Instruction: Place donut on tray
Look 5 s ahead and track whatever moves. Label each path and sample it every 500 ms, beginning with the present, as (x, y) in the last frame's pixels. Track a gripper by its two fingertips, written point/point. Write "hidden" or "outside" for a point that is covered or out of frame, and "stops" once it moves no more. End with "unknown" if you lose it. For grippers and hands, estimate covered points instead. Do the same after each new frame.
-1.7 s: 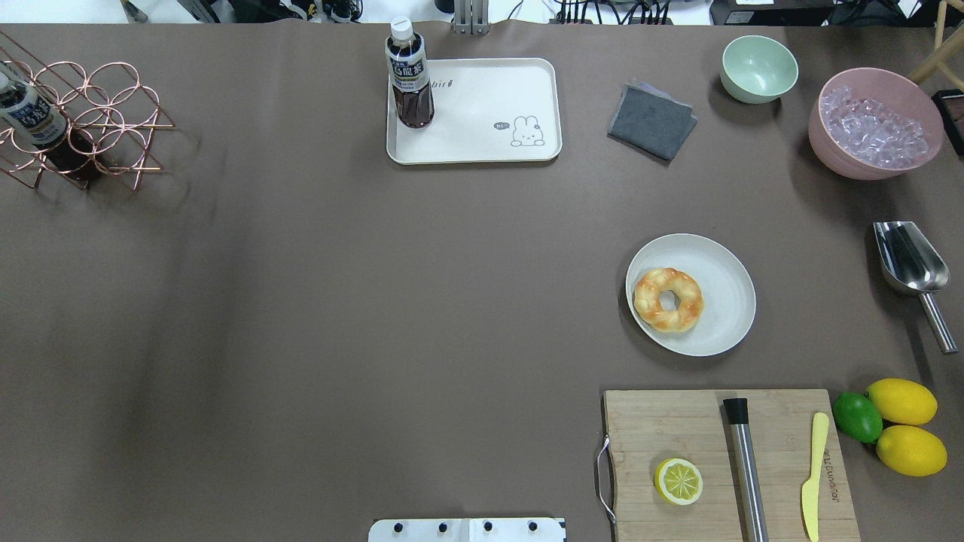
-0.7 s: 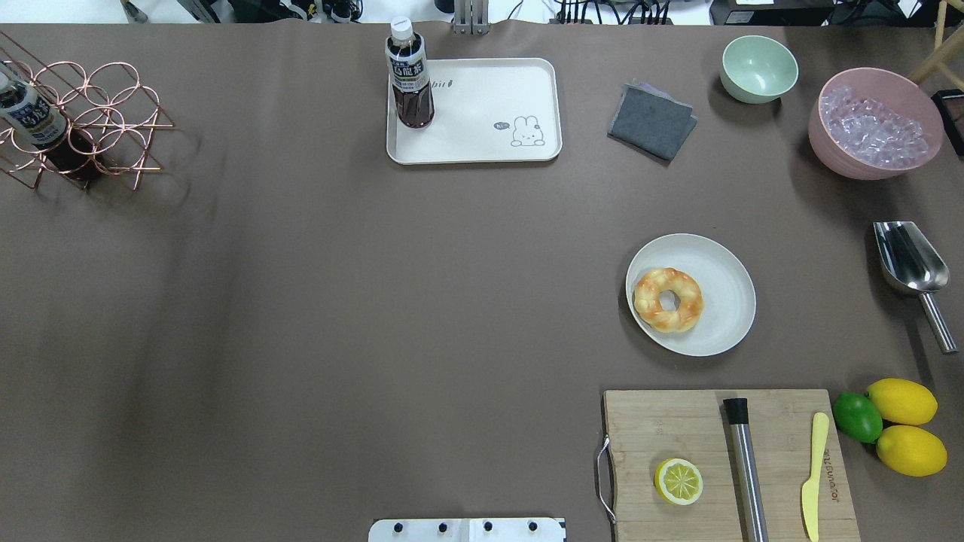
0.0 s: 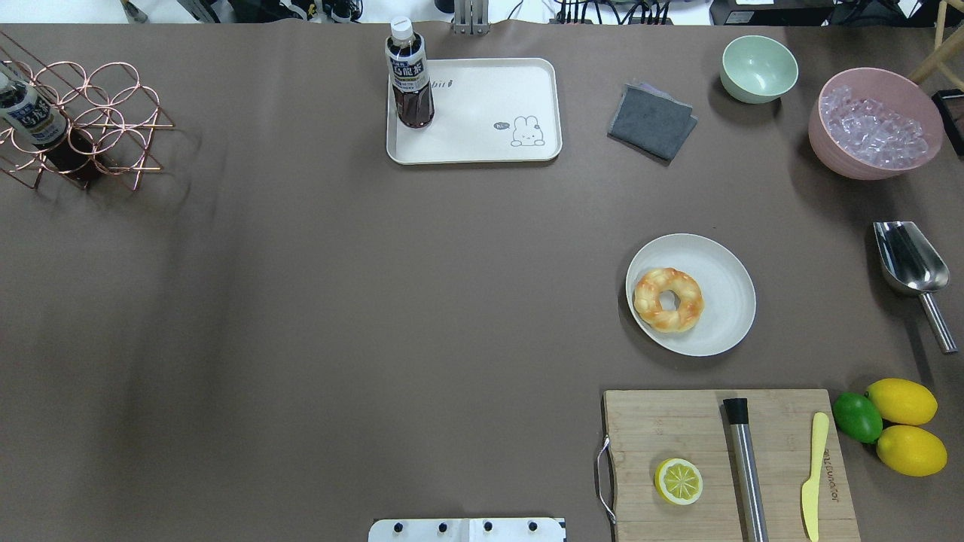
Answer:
black robot gripper: outside outside outside outside outside (934, 188)/(935, 196) (861, 219)/(863, 226) (772, 247)/(773, 255) (720, 263)/(722, 271) (718, 271)/(720, 278) (727, 277)/(729, 284)

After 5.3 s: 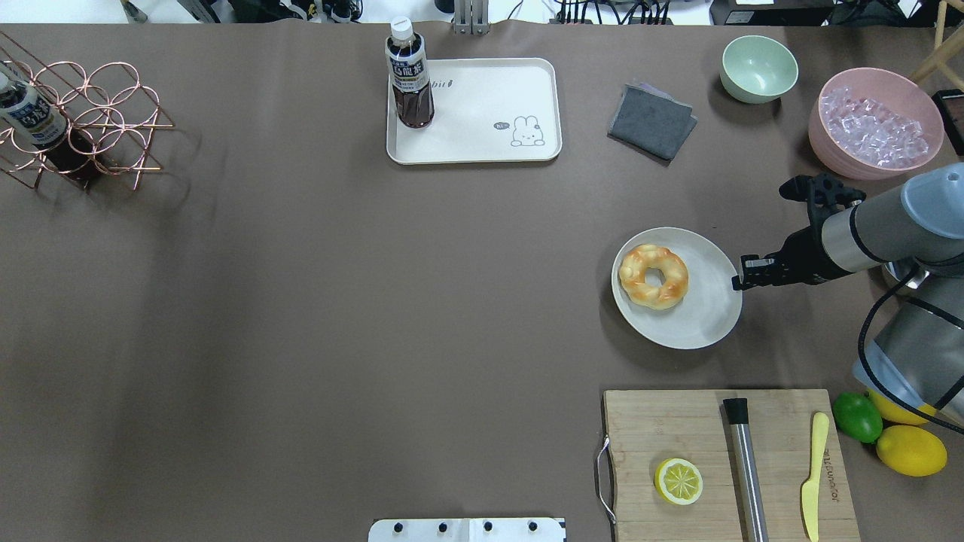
golden donut: (654, 275) (623, 244) (550, 142) (515, 102) (499, 92) (487, 90) (486, 94) (489, 100) stops
round white plate: (676, 288) (646, 256) (568, 150) (530, 110) (513, 99) (500, 98) (496, 101) stops
black robot gripper: (734, 282)/(735, 288) (705, 251)/(706, 257) (628, 149)/(629, 155) (589, 110)/(591, 116) (568, 100)/(570, 107) (554, 100)/(556, 106) (545, 92)/(547, 98) (539, 78)/(541, 84) (584, 85)/(584, 91) (704, 135)/(704, 143) outside

